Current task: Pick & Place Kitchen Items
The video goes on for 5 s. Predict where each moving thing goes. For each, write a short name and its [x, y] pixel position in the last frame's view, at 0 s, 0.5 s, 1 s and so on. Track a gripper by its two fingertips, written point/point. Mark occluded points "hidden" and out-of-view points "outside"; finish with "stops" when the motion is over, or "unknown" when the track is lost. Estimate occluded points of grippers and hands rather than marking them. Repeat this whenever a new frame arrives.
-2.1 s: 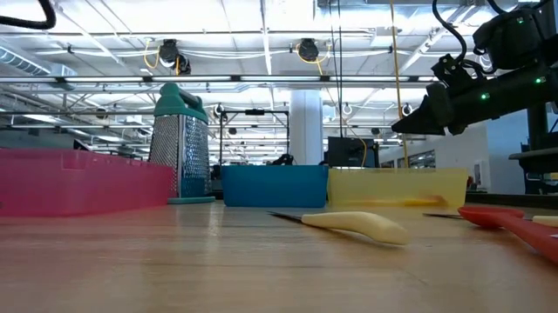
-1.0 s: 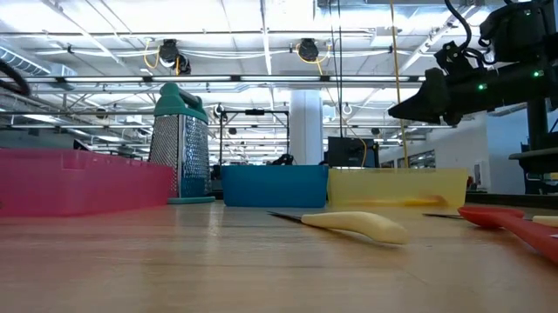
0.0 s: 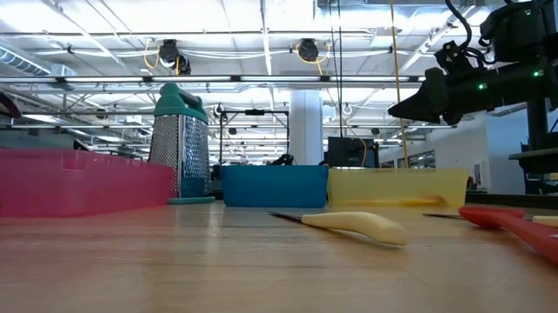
dark wooden spoon: hidden hidden hidden hidden hidden [6, 209] [6, 209] [5, 209] [10, 212] [16, 215] [17, 215]

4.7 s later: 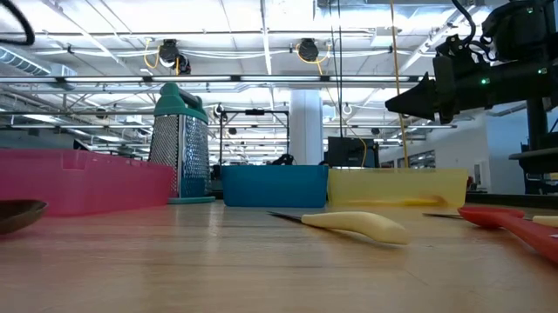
green spatula with clear handle: hidden hidden hidden hidden hidden hidden hidden [31, 174] [116, 147] [223, 114] [310, 88]
dark wooden spoon: [17, 215] [17, 215] [17, 215] [17, 215] [17, 215] [17, 215] [17, 215] [20, 216] [27, 219] [35, 221] [42, 223]
robot's left gripper: outside outside outside outside outside outside outside outside [105, 167]/[108, 166] [252, 117]/[255, 115] [320, 62]/[321, 60]
robot's right gripper: [389, 101]/[392, 104] [389, 101]/[392, 104] [389, 101]/[392, 104] [389, 101]/[392, 104] [389, 101]/[392, 105] [389, 101]/[392, 104] [389, 101]/[392, 104] [389, 100]/[392, 104] [389, 100]/[392, 104] [389, 99]/[392, 103] [379, 90]/[379, 96]

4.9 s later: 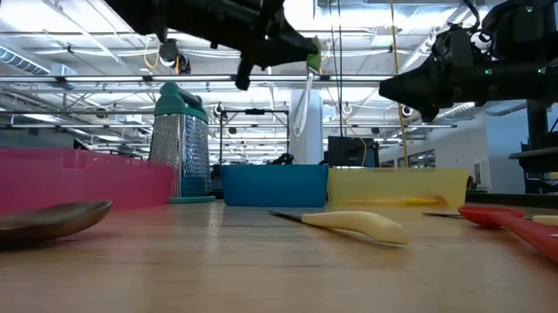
green spatula with clear handle: [308, 87] [317, 93] [326, 99] [335, 104] [335, 111] [339, 104] [339, 97] [336, 82] [334, 74] [332, 77] [325, 96]
robot's left gripper: [315, 56]/[316, 53] [340, 69]/[341, 66] [341, 73]/[342, 70] [342, 72]/[343, 69] [337, 83]/[343, 72] [320, 125]/[332, 115] [331, 104]/[341, 93] [332, 99]/[342, 89] [332, 103]/[341, 95] [335, 104]/[336, 103] [324, 125]/[325, 125]
robot's right gripper: [382, 85]/[382, 91] [360, 83]/[357, 90] [339, 79]/[336, 86] [338, 77]/[338, 79] [339, 84]/[338, 85] [345, 78]/[344, 80] [344, 74]/[343, 76] [345, 54]/[344, 56] [343, 47]/[342, 49] [342, 54]/[341, 57] [343, 55]/[340, 61]

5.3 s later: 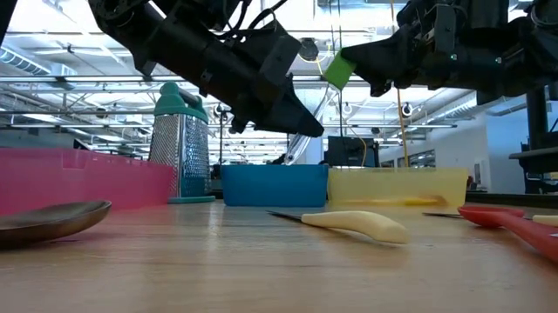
green spatula with clear handle: [321, 105] [321, 102] [324, 101] [324, 115] [326, 121] [366, 117] [385, 143] [382, 171] hidden hidden hidden
robot's left gripper: [320, 131]/[321, 131] [321, 130]/[321, 129] [328, 121]/[328, 121] [332, 112]/[333, 111] [329, 109]/[334, 104] [325, 122]/[330, 116] [326, 118]/[331, 112] [324, 119]/[330, 113] [325, 118]/[330, 112] [321, 118]/[327, 112] [314, 60]/[320, 53]
robot's right gripper: [343, 56]/[340, 61] [343, 57]/[343, 58] [343, 60]/[343, 60] [343, 63]/[343, 63] [344, 71]/[344, 71] [374, 67]/[374, 68] [400, 101]/[400, 101] [399, 147]/[400, 148] [400, 155]/[405, 156] [379, 123]/[385, 128] [362, 77]/[363, 82]

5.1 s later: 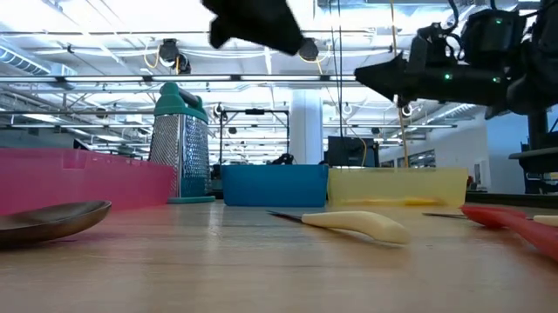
dark wooden spoon: [42, 223] [42, 223] [42, 223] [41, 223] [40, 223] [39, 223] [95, 197] [139, 130] [120, 81] [87, 88] hidden
robot's left gripper: [302, 50]/[307, 43] [216, 73]/[226, 54] outside/[7, 58] outside outside outside outside [190, 118]/[194, 117] [148, 85]/[151, 85] [102, 110]/[104, 111] [73, 177]/[76, 177]
robot's right gripper: [358, 75]/[359, 79] [353, 64]/[351, 71] [352, 72]/[351, 76] stops

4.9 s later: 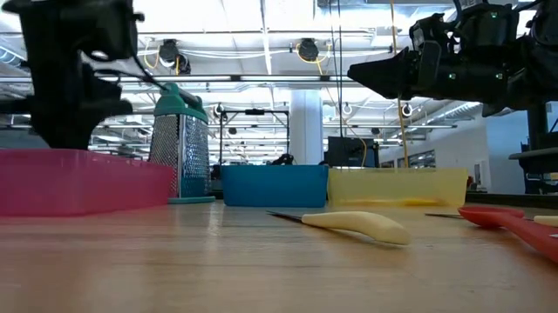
robot's left gripper: [74, 168]/[77, 168] [94, 196]/[97, 197] [98, 192]/[110, 191] [109, 127]/[119, 123] outside/[2, 114] outside outside outside outside outside outside

